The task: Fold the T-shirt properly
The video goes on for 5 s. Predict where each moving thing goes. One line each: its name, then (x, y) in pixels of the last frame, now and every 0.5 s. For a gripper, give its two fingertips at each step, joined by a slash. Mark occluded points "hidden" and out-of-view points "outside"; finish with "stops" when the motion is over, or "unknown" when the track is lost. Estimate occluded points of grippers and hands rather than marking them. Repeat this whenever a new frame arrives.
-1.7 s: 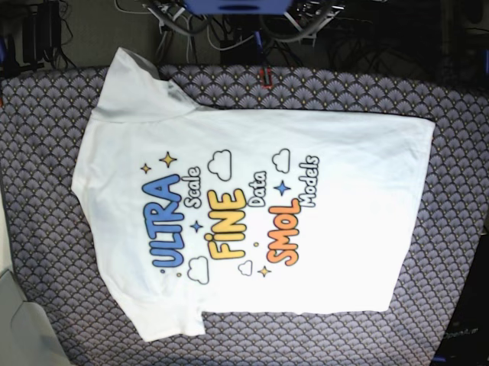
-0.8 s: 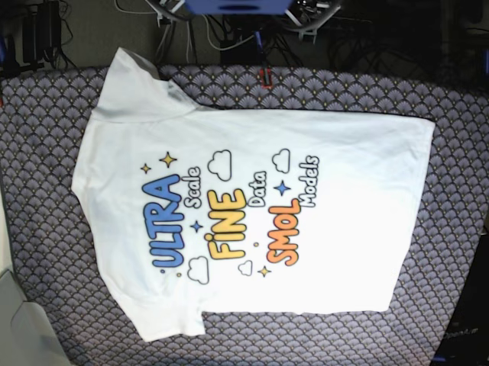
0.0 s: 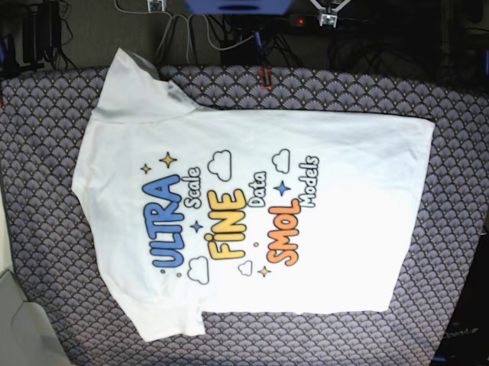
robot's left gripper: (316, 0)/(316, 0) (329, 21)/(328, 21) (352, 65)/(333, 61) (398, 95)/(379, 93) (404, 103)/(384, 102) (404, 103)/(385, 102) (403, 111)/(385, 110) (441, 134)/(418, 137) (429, 128)/(409, 132) (439, 124)/(420, 129) (430, 129)/(411, 134)
robot's right gripper: outside (137, 6)/(136, 6) (117, 64)/(97, 66) (115, 106)/(94, 107) (119, 87)/(100, 89) (137, 85)/(118, 87) (131, 85)/(129, 86) (131, 89)/(129, 89) stops

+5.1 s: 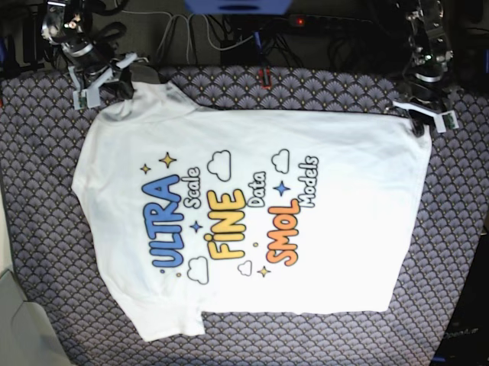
white printed T-shirt: (241, 209) (240, 208) (240, 211) (241, 222) (242, 230) (243, 235) (244, 239) stops
robot's left gripper: (425, 131)/(415, 133) (419, 128)/(418, 128) (423, 138)/(421, 138) (430, 184)/(429, 185) (429, 208)/(428, 208) (408, 230)/(407, 230) (409, 239)/(408, 239) (413, 245)/(412, 245) (435, 234)/(408, 240) (446, 206)/(419, 212) (433, 201)/(407, 208)
robot's right gripper: (130, 90)/(129, 91) (123, 90)/(121, 91) (103, 112)/(101, 112) (104, 153)/(102, 154) (104, 193)/(103, 194) (98, 218)/(97, 219) (105, 226)/(103, 226) (106, 226)/(104, 227) (111, 221)/(93, 226) (105, 208)/(85, 215) (102, 192)/(82, 199)

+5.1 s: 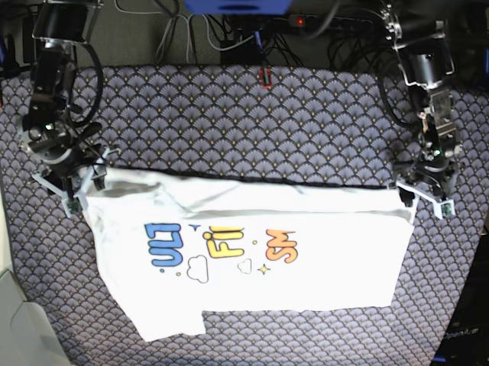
white printed T-shirt: (244, 239) (244, 239) (244, 239) (244, 239) (244, 239) (244, 239) (244, 237) (244, 223) (244, 187) (245, 174) (243, 164)
robot's left gripper: (431, 198)/(405, 205) (423, 204)/(399, 209) (407, 209)/(405, 209) (407, 208)/(405, 209) (408, 208)/(406, 208) (408, 208)/(406, 208) (409, 204)/(407, 205) (413, 183)/(411, 183) (432, 151)/(430, 151) (429, 125)/(427, 125) (429, 125)/(427, 125)
robot's right gripper: (102, 186)/(83, 193) (101, 187)/(81, 194) (102, 178)/(82, 185) (104, 178)/(84, 185) (99, 183)/(80, 190) (99, 174)/(81, 179) (89, 176)/(88, 177) (91, 152)/(89, 153) (79, 130)/(77, 131) (84, 107)/(82, 108) (82, 106)/(81, 106)

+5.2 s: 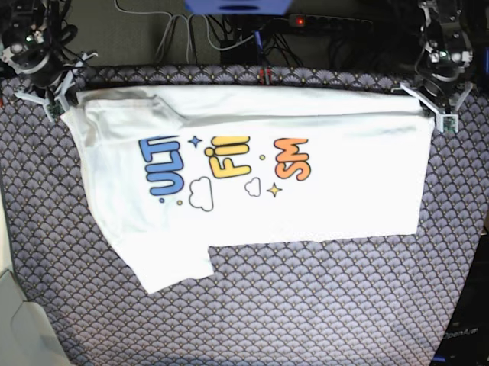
robot's left gripper: (428, 116)/(426, 116) (428, 116)/(426, 116) (442, 114)/(414, 115) (460, 122)/(433, 126) (482, 144)/(455, 150) (470, 205)/(443, 213) (446, 238)/(420, 245) (435, 240)/(409, 247) (422, 228)/(397, 234) (417, 225)/(393, 233) (403, 229)/(402, 230)
robot's right gripper: (75, 102)/(73, 103) (75, 100)/(74, 100) (78, 90)/(64, 98) (61, 90)/(42, 100) (55, 106)/(35, 117) (89, 186)/(64, 200) (103, 226)/(82, 235) (114, 216)/(94, 223) (110, 220)/(109, 220) (111, 219)/(109, 220) (104, 222)/(103, 223)

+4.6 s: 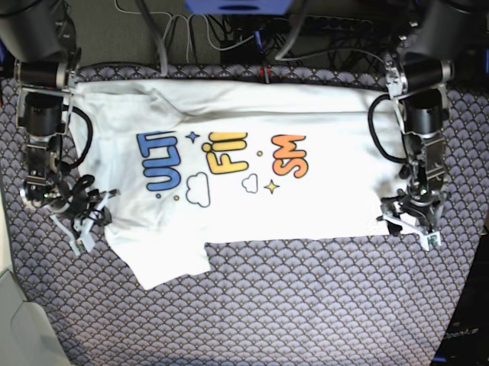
white printed T-shirt: (241, 157) (240, 155) (240, 153) (241, 145) (242, 135) (243, 125) stops
robot's left gripper: (415, 226)/(391, 233) (403, 229)/(402, 230) (411, 218)/(410, 219) (428, 192)/(427, 192) (429, 159)/(428, 159) (436, 165)/(435, 165) (434, 171)/(432, 171) (432, 155)/(415, 158) stops
robot's right gripper: (110, 219)/(109, 220) (103, 225)/(102, 226) (93, 212)/(91, 213) (96, 172)/(94, 173) (77, 147)/(75, 148) (90, 129)/(88, 130) (90, 122)/(88, 123) (93, 115)/(71, 127) (78, 122)/(56, 135) (73, 120)/(50, 132) (75, 153)/(51, 163)

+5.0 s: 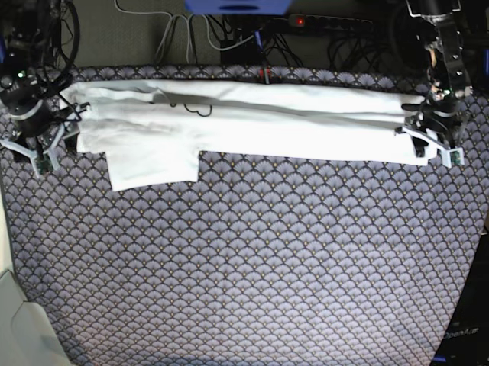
robot's left gripper: (432, 152)/(415, 156) (431, 153)/(415, 156) (429, 149)/(413, 152) (429, 149)/(413, 152) (429, 149)/(413, 152) (429, 149)/(412, 152) (429, 148)/(413, 151) (430, 146)/(413, 149) (432, 142)/(412, 145) (435, 137)/(408, 139) (430, 125)/(405, 130)
robot's right gripper: (75, 153)/(51, 163) (108, 177)/(85, 188) (122, 177)/(100, 186) (130, 174)/(109, 182) (132, 178)/(131, 178) (119, 171)/(117, 172) (96, 135)/(94, 136) (100, 110)/(99, 111) (102, 110)/(101, 111) (102, 111)/(101, 112) (102, 115)/(101, 115)

